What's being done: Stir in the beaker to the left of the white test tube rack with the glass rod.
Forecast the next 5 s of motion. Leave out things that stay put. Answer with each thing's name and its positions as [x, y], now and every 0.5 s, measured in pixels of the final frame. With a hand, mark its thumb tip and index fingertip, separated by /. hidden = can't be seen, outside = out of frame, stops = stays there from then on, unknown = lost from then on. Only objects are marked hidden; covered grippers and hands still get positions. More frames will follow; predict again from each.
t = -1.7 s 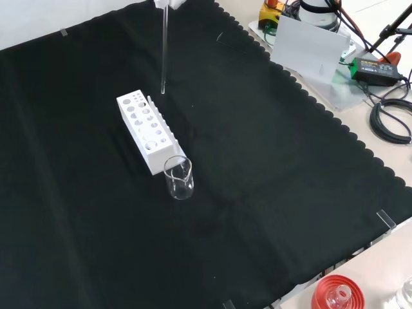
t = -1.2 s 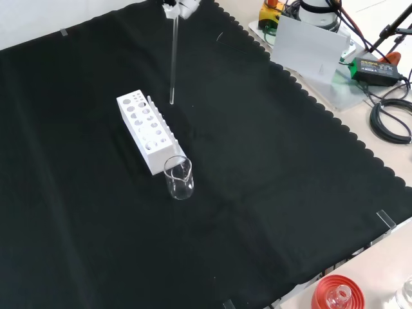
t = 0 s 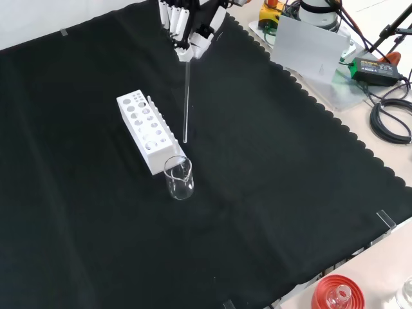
glass rod: [187, 88] [187, 100] [187, 112] [184, 121] [177, 124] [174, 130] [174, 137] [171, 151] [162, 143] [167, 138] [177, 129]
five-fingered robot hand: [195, 53]/[186, 57] [194, 67]/[185, 71] [193, 80]/[185, 85] [189, 89]/[181, 95] [182, 94]/[173, 100] [177, 101]/[169, 108] [176, 111]/[169, 118] [173, 124]/[165, 131] [160, 115]/[153, 122] [168, 106]/[161, 112] [180, 102]/[172, 108]

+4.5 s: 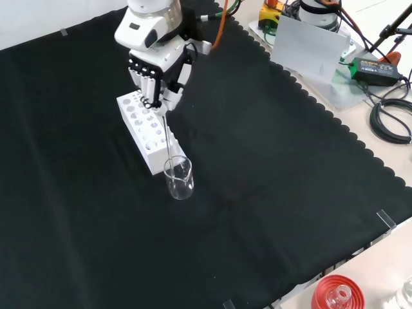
glass rod: [167, 138] [177, 129] [170, 142] [164, 141] [158, 139] [171, 132] [184, 131] [188, 131] [187, 136] [177, 143] [174, 135]
five-fingered robot hand: [168, 106]/[161, 112] [180, 102]/[172, 108] [172, 113]/[165, 119] [164, 110]/[156, 117] [155, 108]/[147, 114] [172, 104]/[164, 110] [192, 100]/[184, 106] [195, 101]/[187, 107] [192, 109]/[184, 115] [180, 116]/[172, 123] [177, 108]/[170, 115]

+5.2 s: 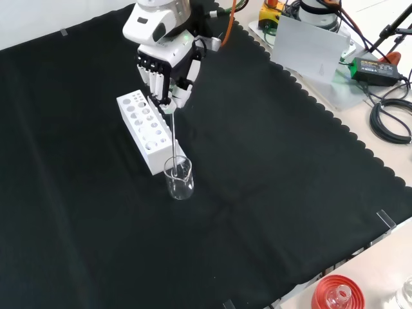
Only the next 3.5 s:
glass rod: [173, 131] [187, 127] [201, 136] [187, 139] [176, 142] [168, 145] [178, 143] [190, 139]
five-fingered robot hand: [178, 104]/[170, 110] [193, 99]/[185, 106] [218, 112]/[210, 119] [195, 110]/[187, 117] [181, 114]/[173, 120] [171, 117]/[164, 123] [183, 115]/[176, 122] [198, 113]/[190, 120]

